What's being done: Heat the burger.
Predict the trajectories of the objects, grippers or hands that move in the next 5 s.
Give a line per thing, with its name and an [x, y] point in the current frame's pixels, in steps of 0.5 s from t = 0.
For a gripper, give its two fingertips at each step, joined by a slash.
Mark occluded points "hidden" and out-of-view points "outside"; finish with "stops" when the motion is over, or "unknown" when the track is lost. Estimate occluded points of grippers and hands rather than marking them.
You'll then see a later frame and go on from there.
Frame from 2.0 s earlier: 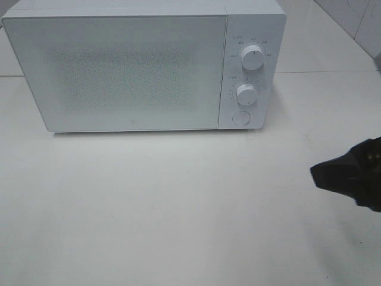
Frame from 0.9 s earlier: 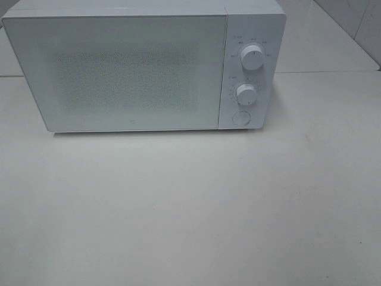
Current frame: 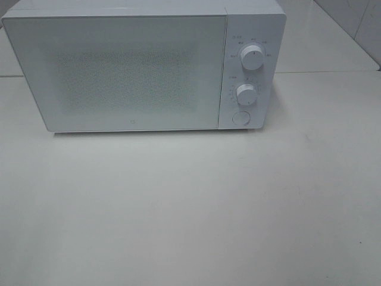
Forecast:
black robot gripper: outside outside outside [374, 54]/[377, 50] [350, 84]/[354, 80] [296, 130]/[301, 128] [244, 114]/[248, 113] [236, 107]/[240, 107] [251, 114]/[252, 116] [260, 120]/[260, 123] [251, 122]/[251, 125]

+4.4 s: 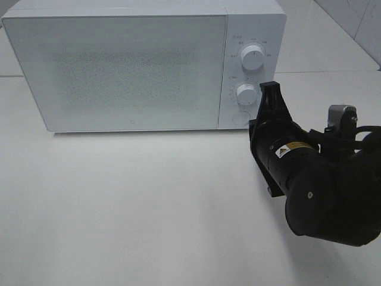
white microwave door: [122, 74] [122, 74] [122, 74] [122, 74] [122, 74] [122, 74] [122, 74] [120, 86] [83, 117] [49, 139] [41, 143]
black robot gripper: [262, 119]/[262, 123] [252, 122]/[252, 126] [245, 119]/[245, 123] [243, 117]/[243, 121] [242, 117]/[242, 121] [241, 117]/[241, 120] [241, 116]/[241, 120] [239, 116]/[239, 119] [241, 116]/[241, 119] [241, 114]/[242, 118] [228, 125]/[229, 129]

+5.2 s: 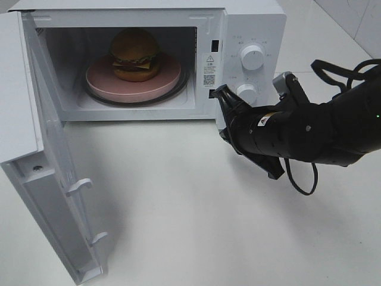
black robot gripper: [221, 131]/[223, 135] [217, 150]/[219, 153] [211, 153]/[214, 154] [217, 151]/[219, 154] [234, 142]/[236, 147] [218, 112]/[220, 118] [180, 80]/[192, 123] [161, 78]/[170, 122] [149, 77]/[157, 119] [145, 77]/[151, 114] [146, 77]/[151, 111]

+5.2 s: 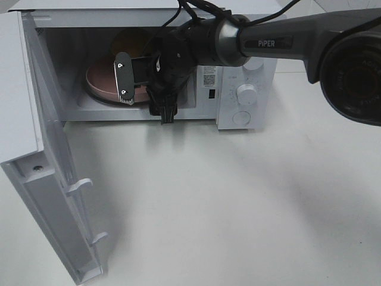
pink plate: [133, 78] [135, 82] [135, 83] [137, 89] [140, 96] [154, 104] [177, 107] [197, 106] [246, 115] [303, 102] [357, 112]
burger: [135, 55] [138, 57] [138, 59] [140, 64] [142, 69] [156, 75] [180, 75] [205, 69] [250, 76] [316, 62] [368, 76]
black robot gripper: [146, 77]/[151, 110] [144, 98]/[146, 109] [138, 99]/[140, 110] [147, 106]/[150, 116] [158, 113]/[161, 123] [178, 121]/[181, 131] [207, 127]/[209, 136] [235, 129]/[237, 140] [275, 153]/[288, 159] [338, 139]/[347, 150] [380, 143]/[380, 154]

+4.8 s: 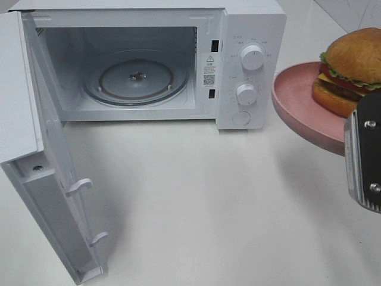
pink plate: [345, 110] [380, 116] hidden hidden hidden hidden hidden hidden hidden [380, 220] [380, 220]
burger: [361, 73] [380, 82] hidden hidden hidden hidden hidden hidden hidden hidden hidden
black robot gripper: [380, 143]/[380, 154] outside outside outside outside outside outside outside outside [352, 211]/[351, 244] [318, 194]/[325, 224]

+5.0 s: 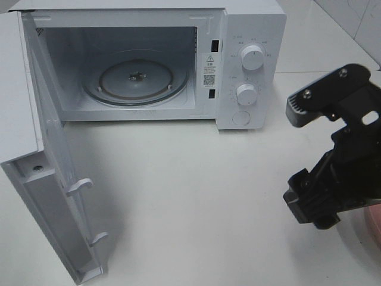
black robot gripper: [318, 194]/[325, 224] [342, 195]/[354, 218] [358, 195]/[374, 214] outside outside outside outside outside outside outside outside

